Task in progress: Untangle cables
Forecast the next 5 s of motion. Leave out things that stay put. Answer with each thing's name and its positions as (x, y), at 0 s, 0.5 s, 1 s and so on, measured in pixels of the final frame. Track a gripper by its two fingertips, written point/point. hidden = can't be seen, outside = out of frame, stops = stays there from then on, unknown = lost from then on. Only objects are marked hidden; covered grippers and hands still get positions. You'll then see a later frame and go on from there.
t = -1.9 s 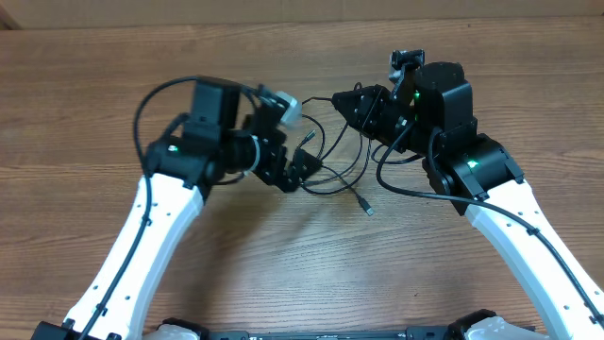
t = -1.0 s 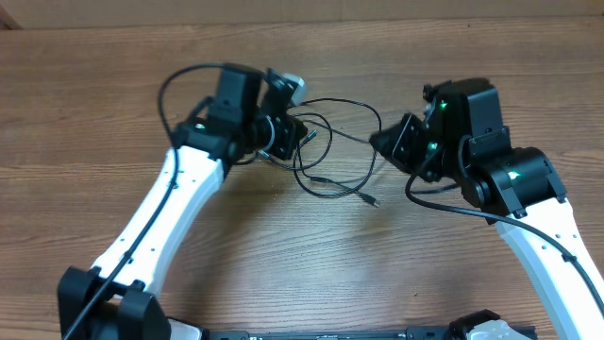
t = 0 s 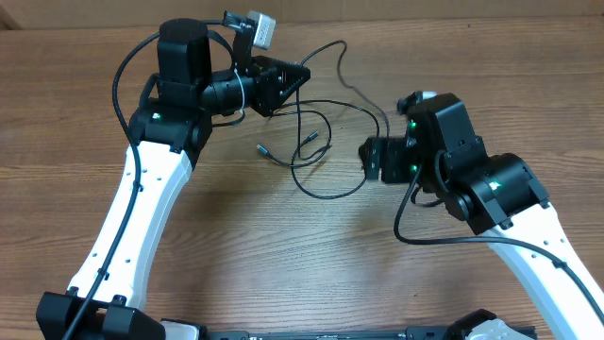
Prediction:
thin black USB cable: (337, 100) (331, 100) (320, 97) (305, 96) (307, 111) (315, 112) (347, 103) (431, 102) (559, 119) hidden (593, 98)
robot's left gripper: (309, 72)/(309, 72) (308, 66)/(308, 66) (280, 78)/(280, 78) (270, 68)/(270, 68) (272, 67)/(272, 67) (280, 70)/(281, 70) (275, 89)/(298, 72) (246, 111)/(281, 86) (241, 109)/(277, 84) stops
robot's right gripper: (364, 148)/(411, 147) (344, 100)/(392, 96) (358, 81)/(358, 81) (334, 127)/(334, 127) (309, 147)/(310, 145) (292, 150)/(296, 142) (316, 130)/(316, 130) (474, 57)/(474, 57) outside outside outside

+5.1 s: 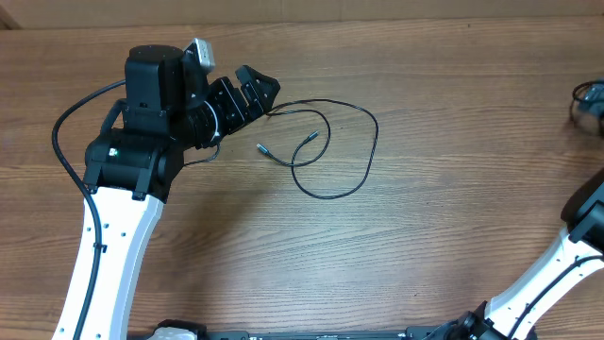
thin black USB cable: (593, 98) (583, 94) (572, 89) (564, 86) stops
robot's right gripper: (596, 102)/outside (588, 92)/outside (491, 57)/(529, 87) (404, 67)/(446, 85) (410, 95)/(453, 110) (390, 174)/(424, 191) (394, 187)/(425, 196) (372, 184)/(400, 188) (341, 154)/(378, 155) (347, 116)/(388, 117) (354, 141)/(387, 141)

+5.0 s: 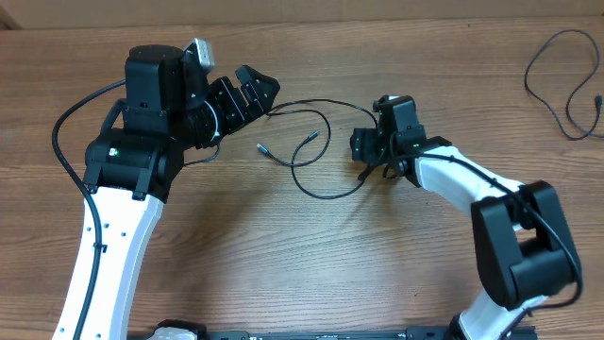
black cable with silver plug: (323, 147) (317, 145) (318, 137) (331, 149) (334, 153) (334, 153) (334, 153) (338, 154) (341, 155) (338, 151) (337, 148)
robot's right gripper: (354, 141)/(387, 141) (366, 132)/(366, 132) (364, 107)/(364, 107) (354, 136)/(395, 145) (330, 146)/(370, 159) (343, 141)/(376, 151) (334, 147)/(371, 154) (345, 154)/(383, 160) (358, 166)/(396, 179) (355, 175)/(368, 184) (378, 167)/(383, 171)

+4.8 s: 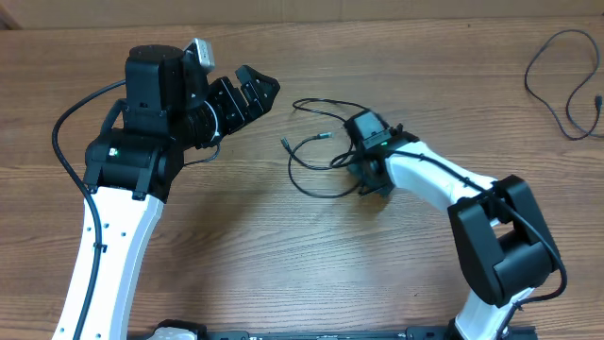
black cable with silver plug: (336, 148) (340, 147) (343, 145) (346, 142) (396, 108) (479, 78) (472, 84) (464, 89) stops
robot's right gripper: (369, 175)/(369, 175) (352, 153)/(385, 176) (348, 159)/(386, 174) (369, 163)/(369, 163) (422, 124)/(422, 124) (515, 85)/(515, 85) (483, 93)/(495, 93) (495, 85)/(543, 98) (467, 89)/(511, 108) (454, 154)/(497, 166) (448, 184)/(490, 192)

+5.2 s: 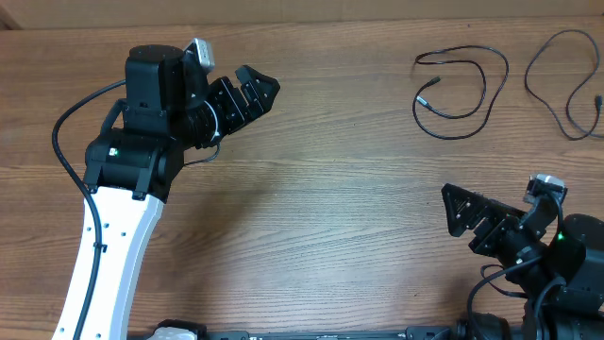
robot's right gripper: (447, 189)/(485, 201) (448, 188)/(485, 203) (437, 171)/(478, 174) (435, 180)/(476, 174) (439, 191)/(481, 181) (437, 187)/(478, 180) (434, 186)/(473, 185) (443, 186)/(482, 191) (441, 187)/(485, 190) (451, 185)/(495, 191) (450, 186)/(497, 191)

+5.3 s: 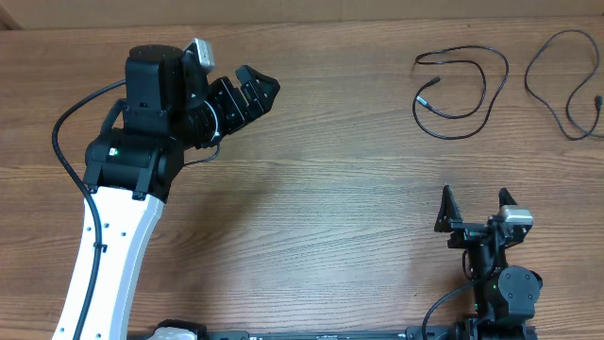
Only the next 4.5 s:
robot's left gripper: (240, 110)/(277, 85) (240, 110)/(277, 85) (240, 110)/(277, 85) (240, 110)/(277, 85) (240, 110)/(277, 85) (210, 96)/(255, 83) (160, 144)/(219, 142) (142, 172)/(204, 167) (142, 178)/(204, 172) (128, 195)/(194, 192)

